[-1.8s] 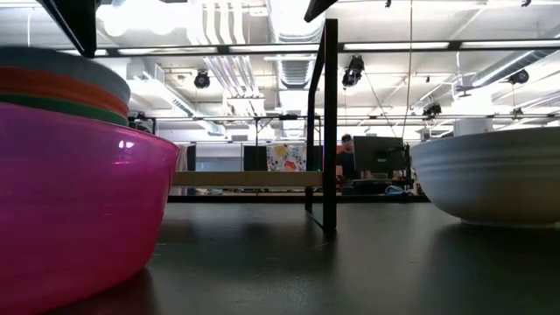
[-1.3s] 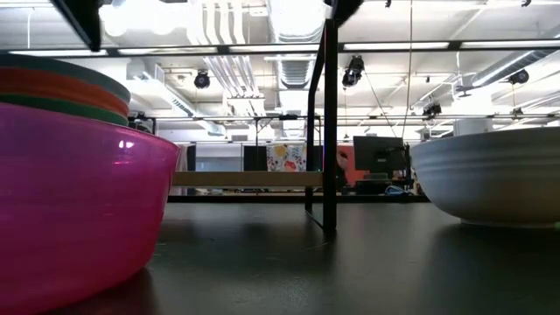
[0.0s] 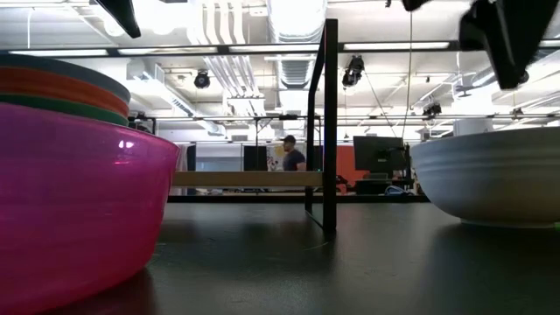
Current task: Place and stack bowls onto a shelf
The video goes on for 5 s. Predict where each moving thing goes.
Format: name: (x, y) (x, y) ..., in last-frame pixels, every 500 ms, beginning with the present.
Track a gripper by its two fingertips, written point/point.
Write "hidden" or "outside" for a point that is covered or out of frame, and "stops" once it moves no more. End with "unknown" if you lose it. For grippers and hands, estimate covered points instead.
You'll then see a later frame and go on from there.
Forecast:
white ribbed bowl: (509, 176) (509, 176) (513, 176) (493, 95) (399, 15) (334, 0) (313, 5) (282, 18) (270, 4) (260, 2) (249, 1)
left gripper: (134, 38)/(140, 35) (132, 38)/(139, 35) (134, 37)/(140, 34) (145, 30)/(151, 27) outside outside outside outside outside outside outside
right gripper: (507, 89)/(523, 81) (538, 142)/(527, 135) (541, 162)/(532, 156) (544, 43)/(534, 42) outside outside outside (336, 10)/(332, 5) outside outside outside

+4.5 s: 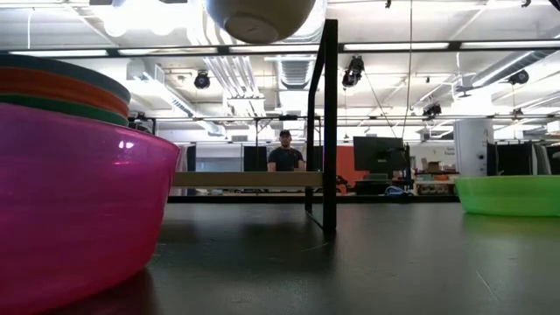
white ribbed bowl: (260, 2) (249, 1) (207, 12) (165, 24) (123, 35) (50, 55) (28, 75) (25, 87) stops
left gripper: outside outside outside outside (136, 16)/(140, 11) (88, 44)/(94, 40) (73, 49)/(80, 45) outside outside outside outside
right gripper: outside outside outside outside outside (366, 13)/(361, 10) (382, 29)/(377, 26) (425, 58)/(423, 54) (462, 110)/(463, 107) (492, 163)/(494, 160) (499, 197)/(500, 192)

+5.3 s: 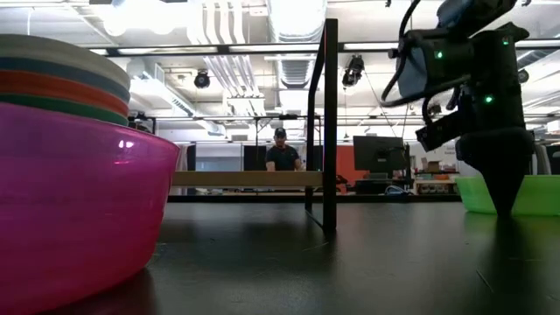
translucent lime green bowl: (518, 195) (459, 141) (384, 68) (314, 16) (293, 22) (278, 4) (268, 0) (258, 15) (247, 34) (236, 53) (229, 93)
left gripper: outside outside outside outside outside outside outside outside outside (232, 36)/(237, 31) (225, 79)/(231, 75)
right gripper: (504, 217)/(504, 211) (447, 151)/(448, 146) (371, 78)/(372, 72) (313, 28)/(313, 21) (320, 27)/(318, 21) outside outside outside outside outside outside

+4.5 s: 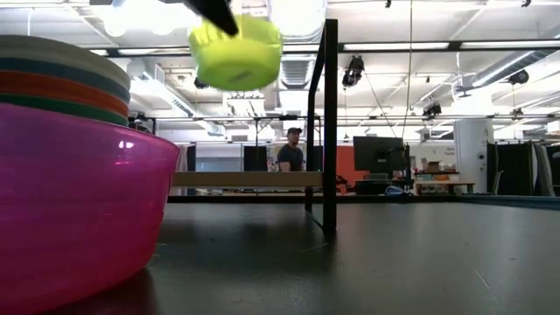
translucent lime green bowl: (236, 53) (229, 93) (221, 134) (219, 146) stops
left gripper: (232, 36)/(237, 31) (225, 79)/(231, 75) (218, 123)/(224, 118) (230, 95)/(236, 90) (239, 49)/(246, 44) (238, 21)/(246, 15) outside outside outside outside outside
right gripper: outside outside (440, 63)/(452, 54) (495, 44)/(504, 37) (536, 31)/(543, 25) outside outside outside outside outside outside

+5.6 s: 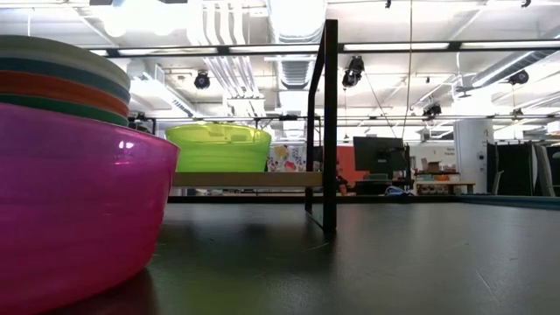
translucent yellow bowl: hidden hidden hidden (231, 84) (214, 127) (214, 144) stops
left gripper: outside outside outside (206, 74)/(214, 69) (193, 116)/(203, 113) (192, 109)/(205, 111) outside outside outside outside outside

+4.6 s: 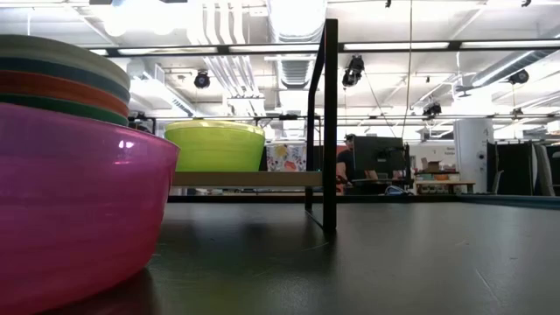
translucent blue bowl: hidden hidden hidden (13, 37) (93, 58) (192, 86) (210, 103) (209, 119) (208, 128) (209, 133) (209, 138)
left gripper: outside outside outside outside outside (216, 82)/(222, 80) (213, 92)/(219, 89) (208, 104)/(214, 102) (165, 116)/(170, 111) (96, 128)/(99, 117) (28, 140)/(28, 124)

